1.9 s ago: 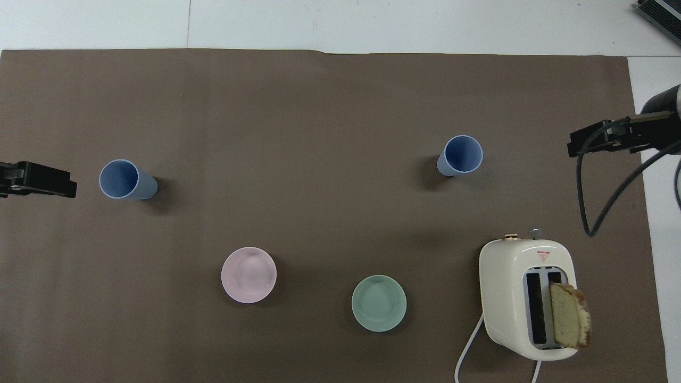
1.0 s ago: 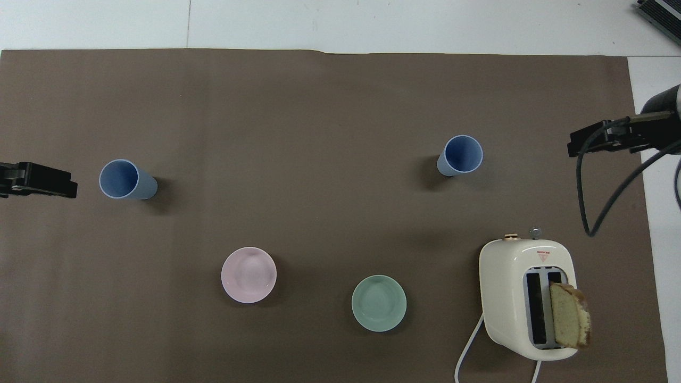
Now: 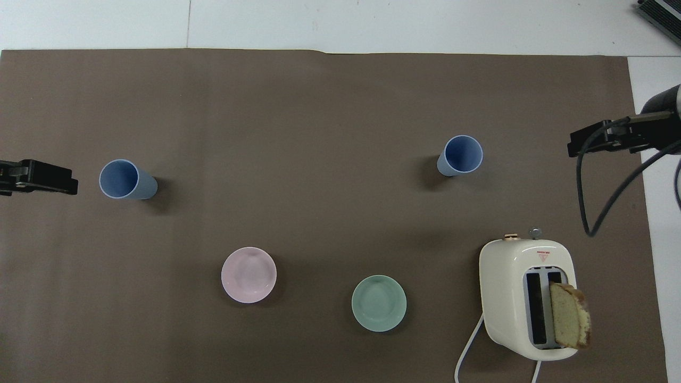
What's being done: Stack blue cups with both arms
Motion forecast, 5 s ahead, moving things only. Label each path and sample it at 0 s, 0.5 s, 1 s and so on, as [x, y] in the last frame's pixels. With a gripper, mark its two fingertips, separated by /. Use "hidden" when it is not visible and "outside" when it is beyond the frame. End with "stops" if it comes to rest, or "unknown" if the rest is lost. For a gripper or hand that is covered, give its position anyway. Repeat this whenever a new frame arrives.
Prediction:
blue cup: [128, 181] [128, 181] [128, 181] [128, 181] [123, 171] [142, 152] [237, 153] [300, 173] [321, 186] stops
robot's left gripper: [69, 185]/[6, 187] [71, 170]/[18, 177] [101, 172]/[58, 180] [117, 181]/[79, 188] [103, 177]/[101, 178] [103, 151]/[101, 151] [217, 158]/[215, 159] [286, 177]/[284, 178] [303, 189]/[301, 189] [311, 187]/[296, 193] [291, 159]/[251, 175]

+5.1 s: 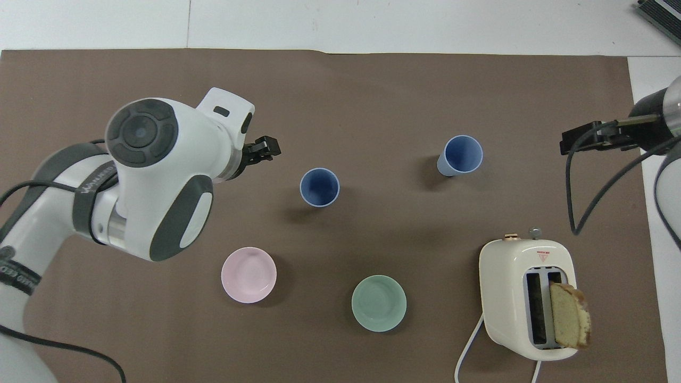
blue cup: [460, 156] [460, 156] [460, 156] [460, 156] [459, 156] [457, 153] [442, 146] [382, 152] [339, 161] [323, 167] [321, 174]
robot's left gripper: [273, 153]/[232, 170] [194, 156]/[146, 168] [129, 173]/[78, 176] [89, 180]/[31, 179] [62, 187]/outside [60, 188]/outside [61, 194]/outside [56, 194]/outside [45, 194]/outside stops
robot's right gripper: [621, 144]/[565, 148] [566, 146]/[520, 150] [514, 145]/[474, 150] [503, 152]/[466, 156] [490, 154]/[471, 156] [475, 151]/[473, 152] [463, 145]/[460, 145] [405, 151]/[402, 152] [355, 162]/[352, 162] [345, 164]/[342, 164] [345, 174]/[343, 174]

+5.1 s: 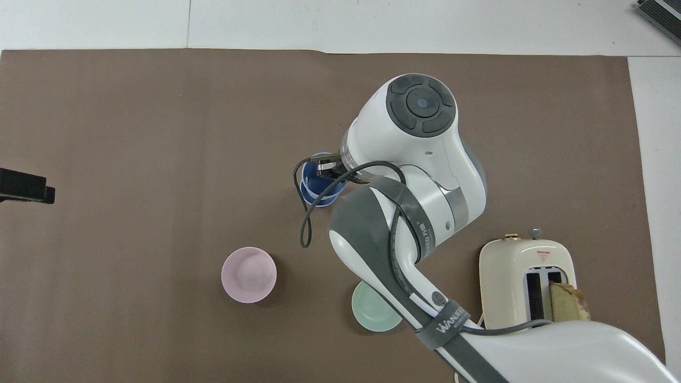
robot's right gripper: [345, 176]/[343, 177] [344, 177]/[342, 178] [343, 176]/[340, 176] [350, 175]/[333, 176] [377, 164]/[335, 166] [458, 136]/[411, 141] [571, 127]/[515, 134] [605, 146]/[546, 152] [593, 155]/[534, 162] stops

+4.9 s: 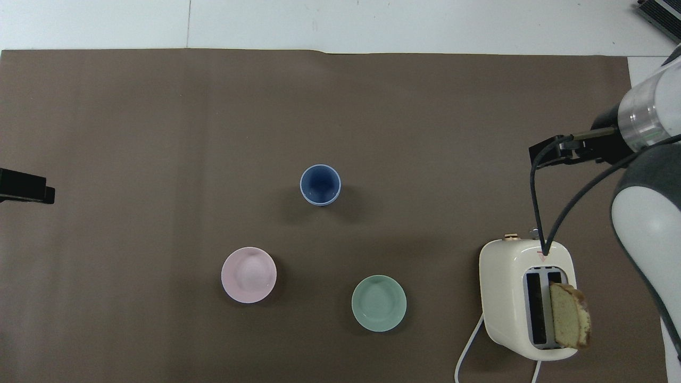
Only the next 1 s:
robot's right gripper: [595, 156]/[537, 162] [612, 161]/[556, 162] [635, 173]/[577, 178]

